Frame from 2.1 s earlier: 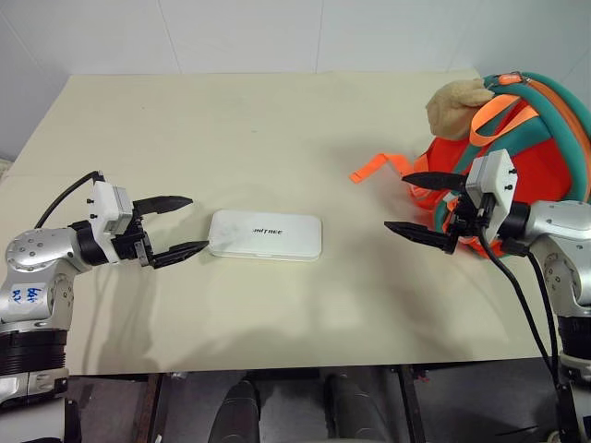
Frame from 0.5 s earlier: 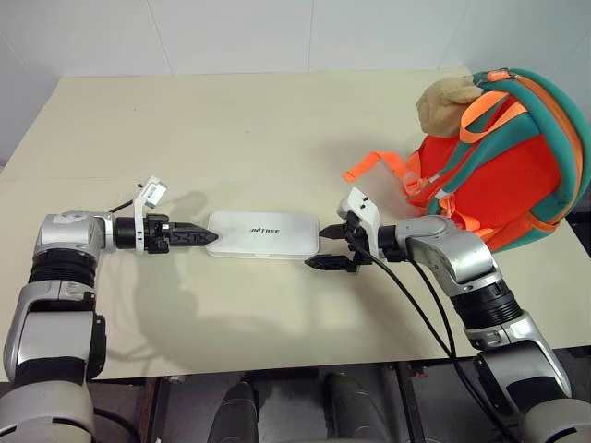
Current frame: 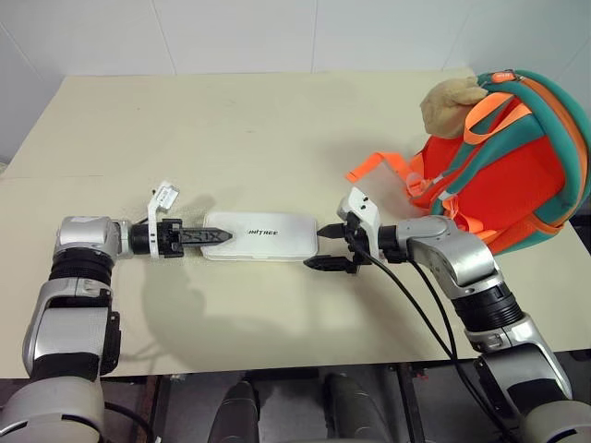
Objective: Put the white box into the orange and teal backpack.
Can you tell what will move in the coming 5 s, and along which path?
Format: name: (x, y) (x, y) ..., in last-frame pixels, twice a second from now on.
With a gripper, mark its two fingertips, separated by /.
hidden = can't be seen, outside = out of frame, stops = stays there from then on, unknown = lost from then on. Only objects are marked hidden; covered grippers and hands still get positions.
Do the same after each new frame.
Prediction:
white box: (262, 235) (258, 240) (259, 238) (261, 236) (260, 232) (254, 229) (206, 197) (197, 153) (215, 108) (234, 123) (230, 141)
orange and teal backpack: (504, 163) (505, 163) (506, 164) (507, 164) (500, 160) (477, 151) (392, 191) (357, 211) (356, 209) (356, 206) (356, 202)
tan plush zipper charm: (451, 108) (451, 108) (453, 108) (455, 109) (446, 105) (416, 100) (323, 180) (302, 221) (321, 226) (323, 225) (313, 215)
left gripper: (233, 236)/(227, 242) (237, 241)/(234, 245) (237, 240)/(234, 245) (237, 240)/(234, 245) (238, 238)/(234, 243) (233, 236)/(230, 241) (187, 209)/(186, 216) (166, 178)/(166, 188) (166, 151)/(166, 163) (186, 165)/(183, 164) (194, 172)/(190, 159)
right gripper: (316, 233)/(303, 262) (329, 230)/(318, 257) (387, 209)/(378, 225) (445, 188)/(439, 193) (453, 165)/(447, 160) (417, 155)/(411, 146) (366, 229)/(359, 228) (361, 261)/(354, 262) (372, 253)/(366, 252) stops

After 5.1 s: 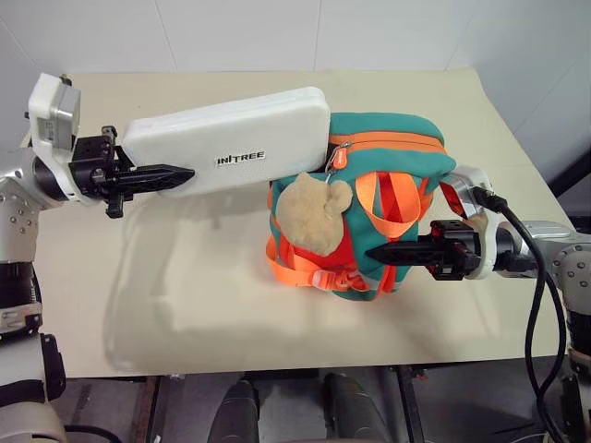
white box: (229, 143) (279, 159) (334, 172) hidden hidden hidden hidden hidden hidden hidden hidden
orange and teal backpack: (356, 201) (360, 203) (363, 205) (362, 206) (356, 204) (355, 203) (352, 202) (346, 200) (343, 199) (354, 196) (364, 194)
tan plush zipper charm: (312, 213) (313, 214) (314, 215) (312, 214) (307, 210) (313, 208) (293, 184) (240, 179) (220, 221) (234, 220) (252, 200)
left gripper: (195, 173)/(191, 159) (246, 183)/(244, 162) (304, 195)/(305, 167) (304, 190)/(310, 159) (243, 177)/(257, 129) (288, 204)/(293, 155) (290, 190)/(288, 151) (235, 174)/(235, 154) (216, 224)/(215, 202) (223, 235)/(218, 199) (221, 246)/(212, 204)
right gripper: (370, 253)/(365, 253) (365, 251)/(359, 251) (359, 250)/(354, 249) (356, 248)/(350, 247) (352, 245)/(345, 244) (350, 243)/(343, 242) (347, 243)/(340, 243) (343, 246)/(337, 245) (348, 242)/(339, 250) (365, 225)/(352, 256) (390, 214)/(378, 259)

